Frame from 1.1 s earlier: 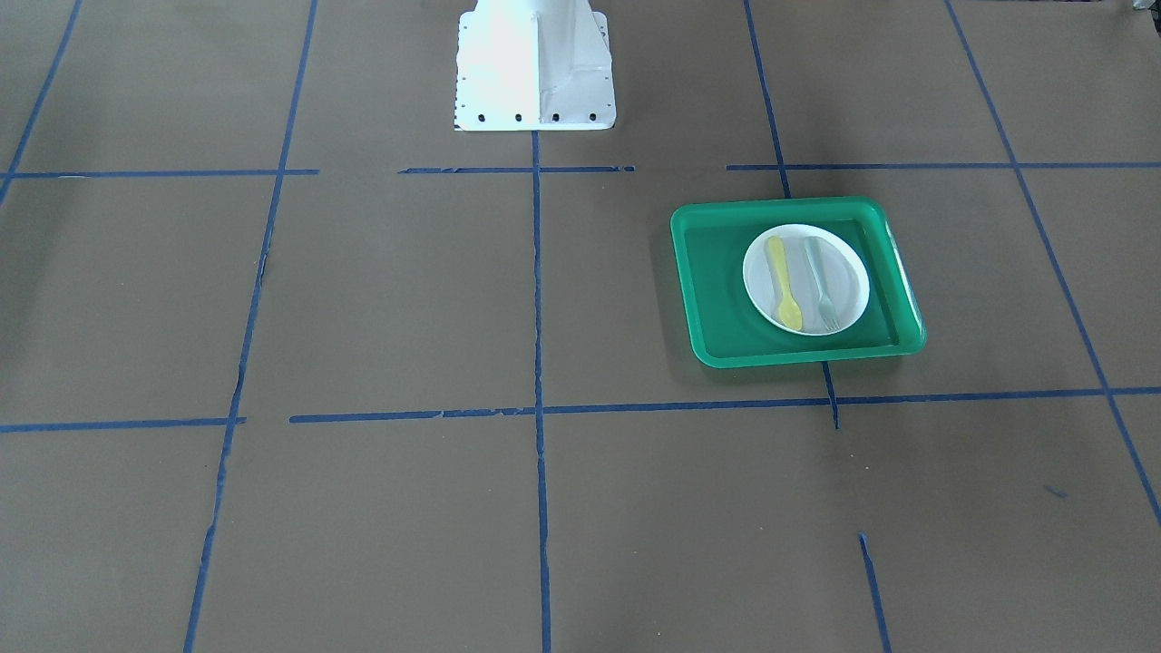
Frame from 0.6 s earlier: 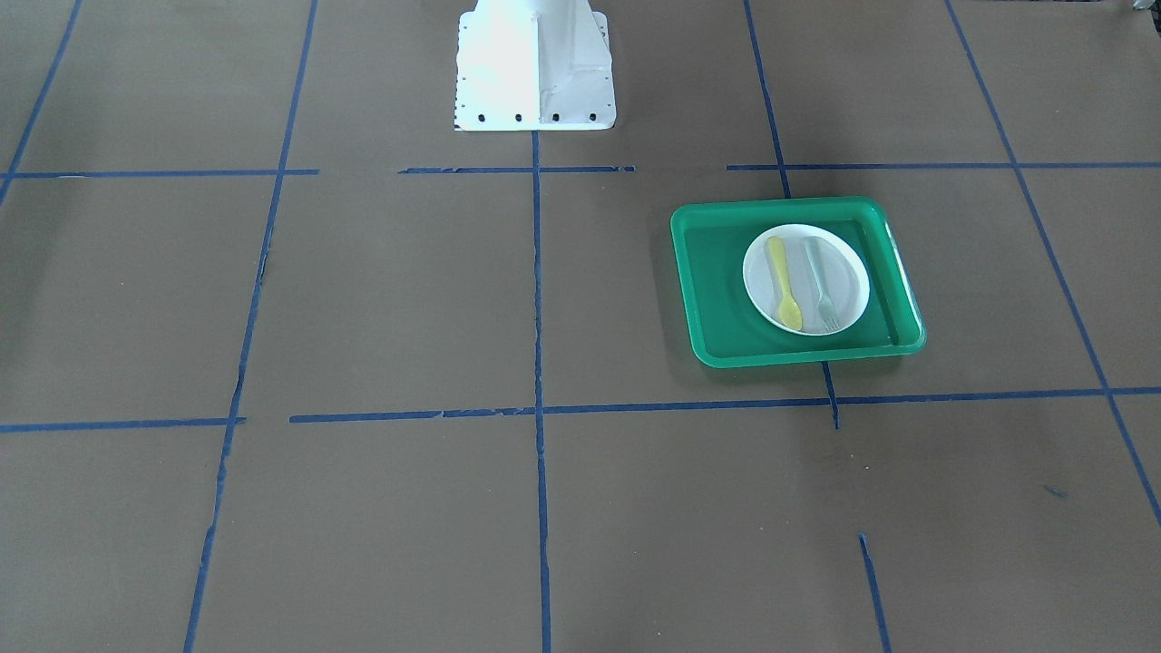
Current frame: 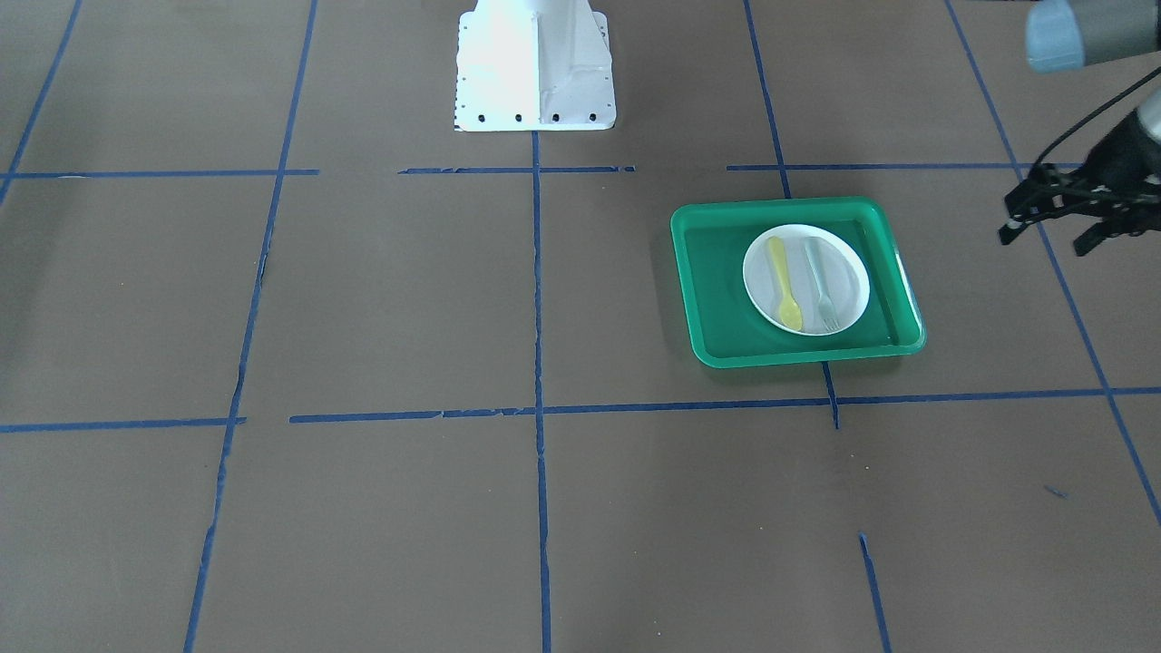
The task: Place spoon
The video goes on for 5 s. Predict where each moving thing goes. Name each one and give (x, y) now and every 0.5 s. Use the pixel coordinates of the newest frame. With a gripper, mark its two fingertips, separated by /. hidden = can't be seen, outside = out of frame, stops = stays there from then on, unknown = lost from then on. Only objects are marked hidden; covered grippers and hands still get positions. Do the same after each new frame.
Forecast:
yellow plastic spoon: (786, 287) (786, 287) (786, 287) (786, 287) (786, 287) (786, 287) (787, 289) (770, 292) (738, 295) stops
robot's left gripper: (1075, 253)/(1005, 241) (893, 282)/(830, 276) (823, 294)/(788, 290) (806, 289)/(774, 286) (796, 293)/(769, 291) (789, 293)/(775, 293) (793, 291)/(783, 290) (767, 297)/(757, 297) (738, 298)/(726, 299) (774, 296)/(723, 297) (986, 314)/(912, 308)

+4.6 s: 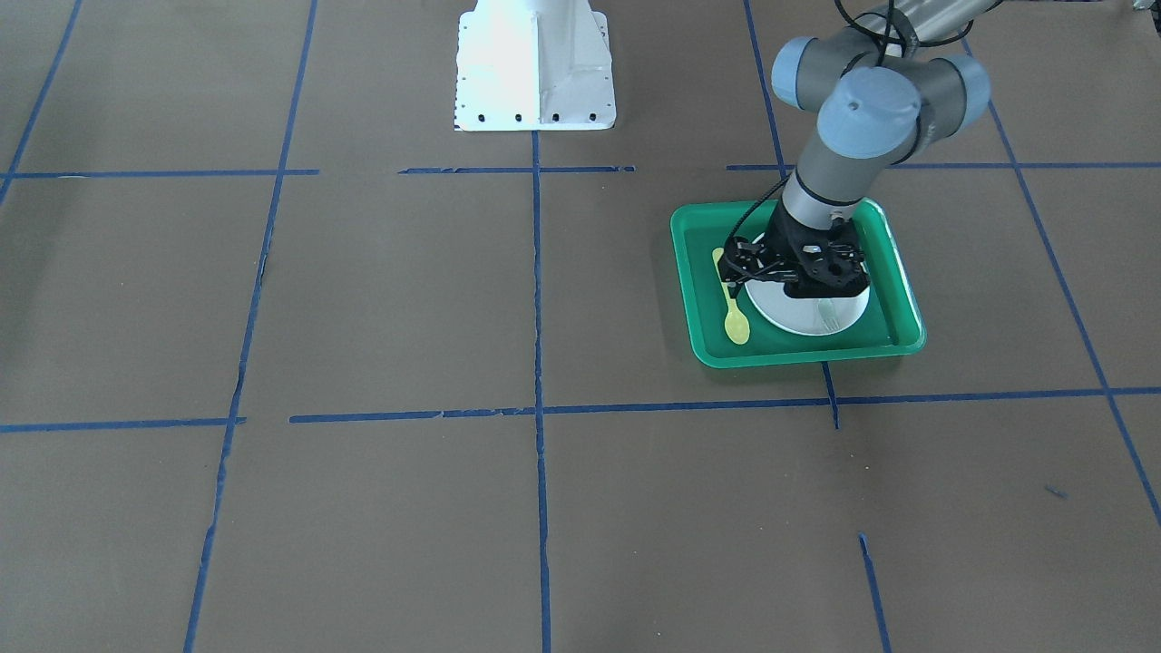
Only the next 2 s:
robot's left gripper: (790, 299)/(735, 299) (1032, 311)/(955, 305) outside/(1136, 249) outside outside

